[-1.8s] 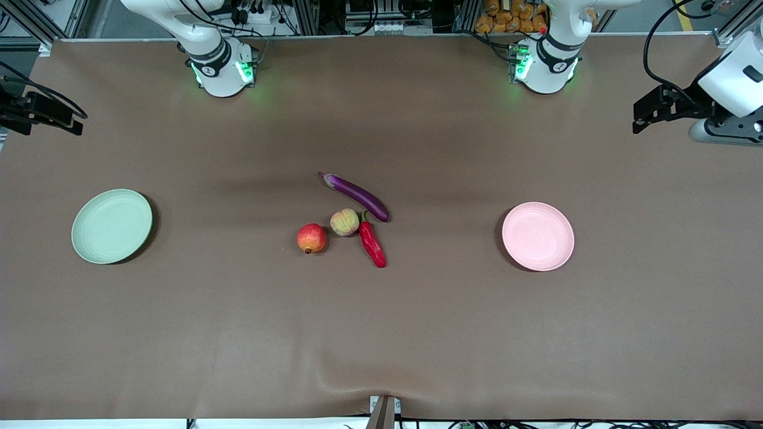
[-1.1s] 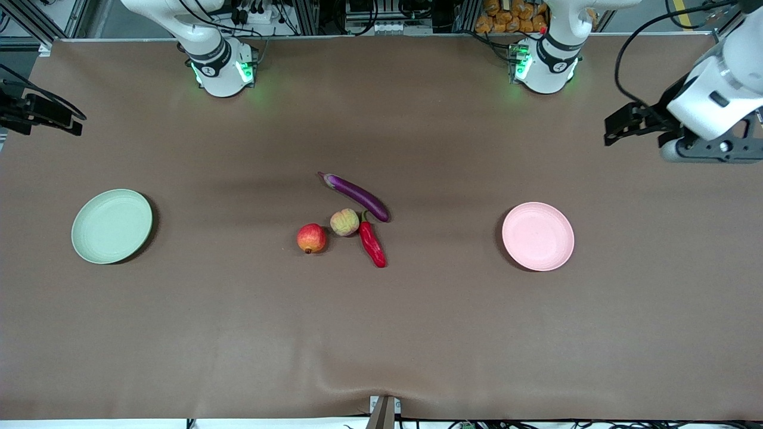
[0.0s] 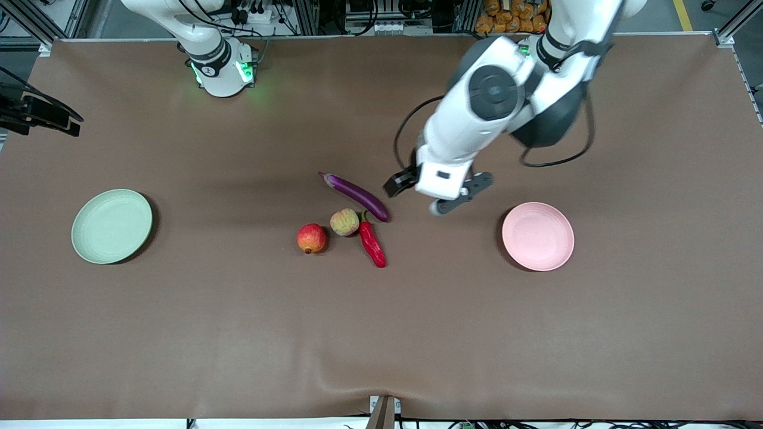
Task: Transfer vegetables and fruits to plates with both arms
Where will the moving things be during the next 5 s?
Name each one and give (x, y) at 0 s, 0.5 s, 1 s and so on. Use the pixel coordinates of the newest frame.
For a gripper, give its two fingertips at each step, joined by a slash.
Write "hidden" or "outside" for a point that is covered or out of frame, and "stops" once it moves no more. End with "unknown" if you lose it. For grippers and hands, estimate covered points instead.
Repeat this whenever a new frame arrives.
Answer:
purple eggplant: (356, 195) (356, 195) (356, 195) (356, 195) (357, 197) (377, 205) (413, 216) (449, 226) (496, 243) (514, 253) (538, 254)
robot's left gripper: (392, 194)/(424, 174) (337, 197)/(359, 173) (330, 197)/(345, 172) (330, 197)/(344, 174) (335, 199)/(347, 179) (335, 189)/(340, 180) (343, 164)/(350, 155) (416, 197)/(427, 190) (482, 214)/(495, 210) (501, 227)/(514, 226) (530, 233)/(542, 233)
robot's right gripper: (31, 130)/(77, 131) (33, 131)/(79, 132) (34, 133)/(80, 134) (33, 134)/(78, 136) (34, 133)/(79, 134) (36, 134)/(81, 136) (71, 159)/(112, 161) (141, 199)/(176, 211) (254, 235)/(279, 255) (280, 244)/(304, 262) (295, 234)/(321, 249)

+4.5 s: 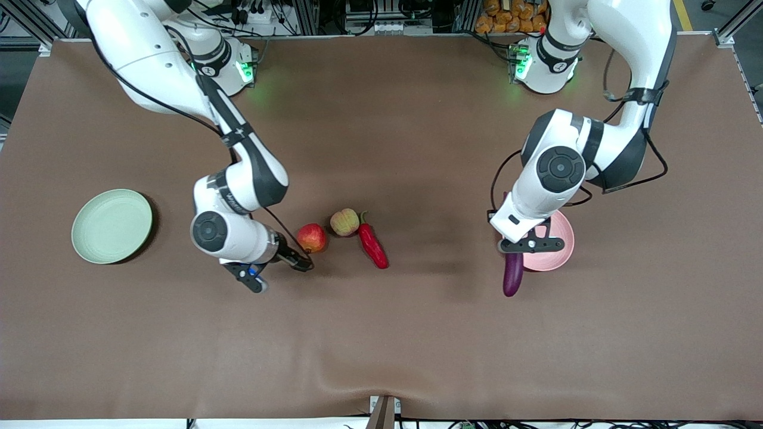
purple eggplant: (515, 254) (539, 254) (546, 250) (550, 245) stops
red pomegranate: (312, 238) (312, 238) (304, 236) (253, 226) (163, 208) (108, 199) (113, 203) (114, 203) (113, 201) (113, 201) hidden
red chili pepper: (372, 242) (372, 242) (372, 242) (372, 242) (372, 242) (372, 242) (372, 242) (372, 242) (372, 242) (371, 244) (394, 245)
robot's left gripper: (503, 227)/(515, 226) (530, 233)/(542, 232) (536, 230)/(547, 230) (540, 225)/(552, 224) (532, 224)/(562, 223) (510, 232)/(545, 227) (421, 228)/(451, 213) (360, 240)/(384, 221) (355, 251)/(376, 233) (365, 255)/(376, 246) (381, 254)/(389, 248)
robot's right gripper: (281, 244)/(306, 262) (295, 234)/(321, 249) (299, 233)/(321, 246) (238, 223)/(264, 235) (149, 207)/(177, 213) (89, 202)/(117, 203) (86, 210)/(112, 208) (89, 201)/(116, 198) (121, 197)/(150, 203) (152, 194)/(180, 205) (185, 192)/(212, 208)

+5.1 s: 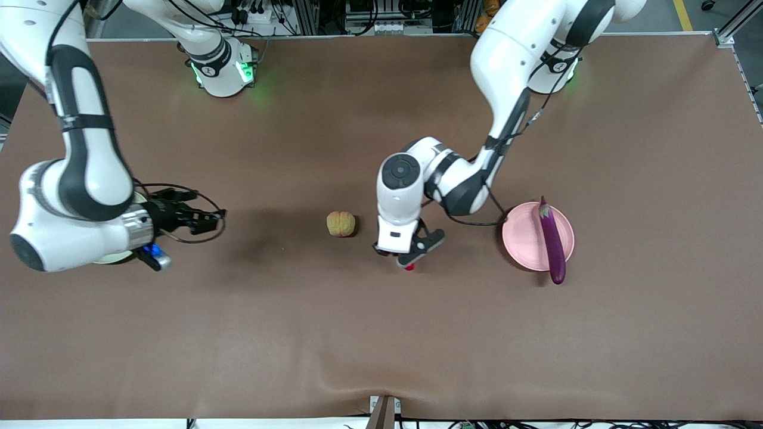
red chili pepper: (401, 245) (466, 239) (517, 235) (523, 236) stops
yellow-green peach: (342, 223) (342, 223) (342, 223) (342, 223) (331, 221) (291, 214) (239, 209) (154, 212) (118, 216) hidden hidden
robot's left gripper: (392, 253)/(401, 247) (460, 253)/(472, 248) (517, 244)/(529, 241) (513, 239)/(524, 237) (520, 242)/(536, 239) (524, 241)/(557, 234) (580, 226)/(620, 223) (602, 184)/(649, 185) (630, 150)/(682, 156) (648, 142)/(701, 146) (637, 142)/(688, 145)
robot's right gripper: (197, 194)/(223, 211) (270, 208)/(294, 229) (316, 221)/(344, 235) (326, 226)/(355, 237) (326, 221)/(353, 230) (310, 213)/(335, 222) (222, 203)/(250, 211) (133, 211)/(161, 214) (109, 220)/(137, 219) (105, 227)/(137, 223) (113, 222)/(143, 218)

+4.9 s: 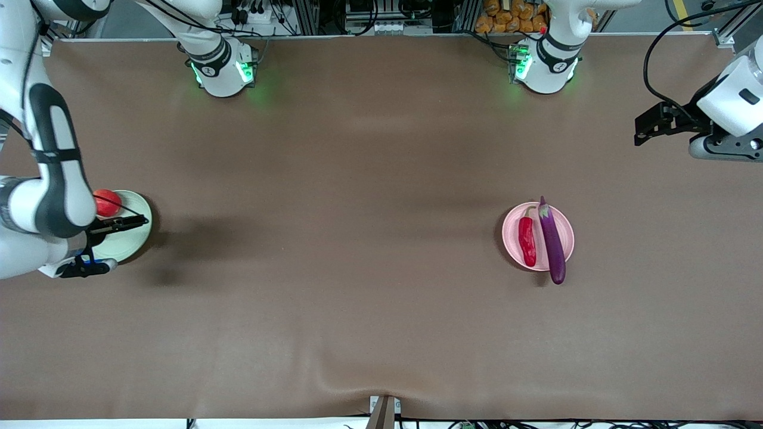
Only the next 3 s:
robot's left gripper: (637, 142)/(689, 145) (639, 141)/(690, 144) (641, 139)/(692, 142) (646, 139)/(697, 141) (658, 140)/(709, 140) (666, 140)/(718, 139) (666, 140)/(717, 139)
robot's right gripper: (111, 222)/(142, 218) (102, 223)/(137, 215) (53, 193)/(99, 185) (27, 140)/(79, 139) (27, 123)/(77, 121) stops

